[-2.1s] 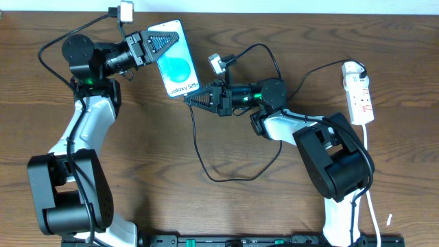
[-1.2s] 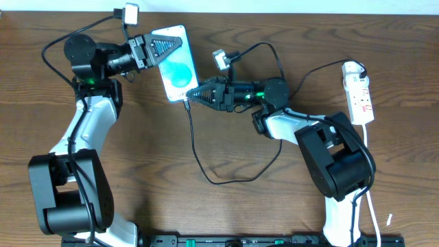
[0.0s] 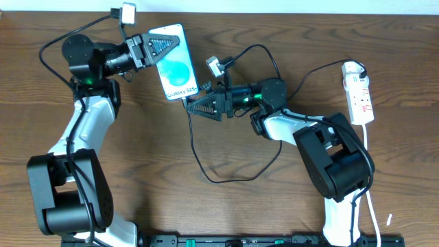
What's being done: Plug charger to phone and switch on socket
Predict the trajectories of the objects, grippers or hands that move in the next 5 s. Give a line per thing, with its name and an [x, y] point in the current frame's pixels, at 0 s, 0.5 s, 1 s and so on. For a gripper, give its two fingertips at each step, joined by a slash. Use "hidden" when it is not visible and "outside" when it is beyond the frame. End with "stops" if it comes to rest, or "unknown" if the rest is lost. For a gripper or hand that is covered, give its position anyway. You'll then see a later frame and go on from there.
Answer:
Galaxy smartphone with blue screen: [174, 62] [171, 60] [171, 60] [171, 60] [171, 60] [170, 59] [170, 58] [170, 59] [171, 60] [162, 60] [155, 59]
black charger cable: [272, 162] [271, 162] [271, 162] [271, 162] [271, 162] [271, 161] [271, 161] [271, 161] [271, 161] [265, 161] [261, 161]
robot's left gripper: [178, 40]/[178, 40] [175, 37]/[175, 37] [174, 37]/[174, 37] [174, 37]/[174, 37] [174, 37]/[175, 37] [174, 37]/[174, 37] [174, 37]/[174, 37] [174, 37]/[175, 37] [175, 40]/[176, 40] [163, 37]/[163, 37] [157, 36]/[157, 36]
robot's right gripper: [188, 109]/[184, 100] [186, 108]/[184, 103] [184, 109]/[183, 107] [184, 108]/[184, 108] [183, 107]/[183, 107] [183, 105]/[183, 105] [183, 105]/[183, 105] [183, 105]/[183, 105] [184, 104]/[182, 98] [190, 101]/[187, 93] [208, 88]/[209, 88]

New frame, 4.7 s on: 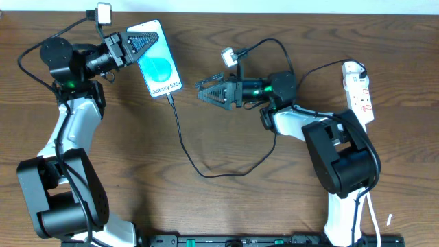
Galaxy smartphone with blue screen: [155, 59] [155, 59] [156, 60] [159, 70] [162, 89] [165, 112] [174, 118] [176, 123] [176, 126] stops
black charger cable: [261, 161] [261, 161] [261, 161] [264, 160] [269, 163] [276, 167] [282, 166] [284, 167] stops
robot's left gripper: [157, 36]/[157, 36] [157, 37]/[157, 36] [157, 37]/[157, 37] [160, 46]/[160, 45] [160, 77]/[161, 77] [163, 94]/[163, 93] [176, 104]/[177, 104] [175, 106]/[175, 105] [177, 112]/[177, 112] [175, 114]/[180, 110] [174, 115]/[186, 105]
robot's right gripper: [198, 95]/[195, 87] [214, 87]/[217, 90] [225, 89]/[235, 95] [244, 86]/[268, 90] [249, 86]/[276, 90] [247, 88]/[273, 91] stops

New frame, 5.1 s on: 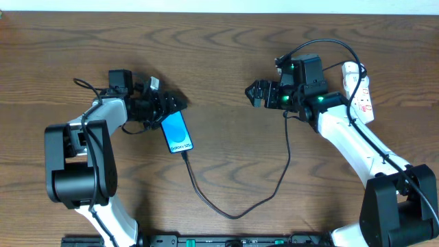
robot's left gripper: [172, 117]/[185, 106] [166, 119]/[181, 108] [158, 120]/[176, 107] [156, 121]/[175, 108] [154, 124]/[173, 110] [142, 132]/[166, 122] [142, 105]/[173, 105] [139, 103]/[171, 103] stops
robot's right gripper: [247, 91]/[274, 94] [247, 91]/[274, 94] [247, 91]/[274, 95] [247, 91]/[274, 95] [247, 92]/[274, 95] [248, 92]/[275, 95] [248, 92]/[275, 95] [248, 92]/[275, 95] [250, 95]/[275, 98] [300, 73]/[325, 78] [370, 71]/[397, 82]

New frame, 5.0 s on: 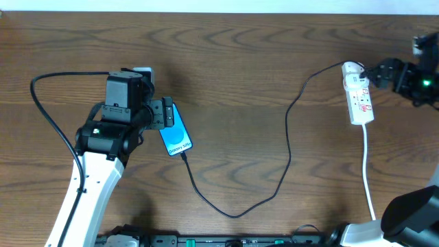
robot's right gripper: [370, 71]/[397, 82] [382, 74]/[405, 87] [371, 79]/[392, 89] [352, 81]/[372, 89] [351, 81]/[371, 89] [346, 83]/[366, 89] [345, 85]/[365, 91] [346, 85]/[366, 93] [373, 83]/[399, 99] [405, 57]/outside [405, 57]/outside

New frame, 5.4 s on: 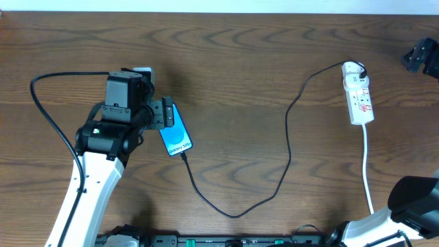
robot's left gripper: [139, 103]/[171, 104] [139, 103]/[171, 104] [131, 92]/[165, 93] [121, 112]/[154, 113] [110, 130]/[143, 129] [109, 141]/[141, 137] [109, 142]/[140, 138] [109, 142]/[141, 139] [114, 146]/[145, 142] [117, 149]/[147, 145] [117, 149]/[147, 145]

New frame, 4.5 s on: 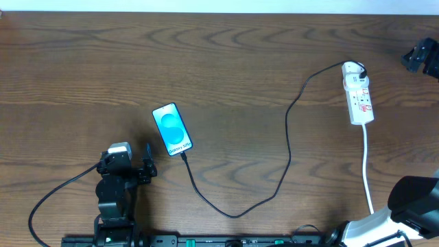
robot's right gripper: [405, 57]/outside [406, 57]/outside [396, 50]/[435, 61] [344, 68]/[384, 66] [329, 112]/[370, 106] [329, 130]/[368, 131] [328, 139]/[366, 142] stops

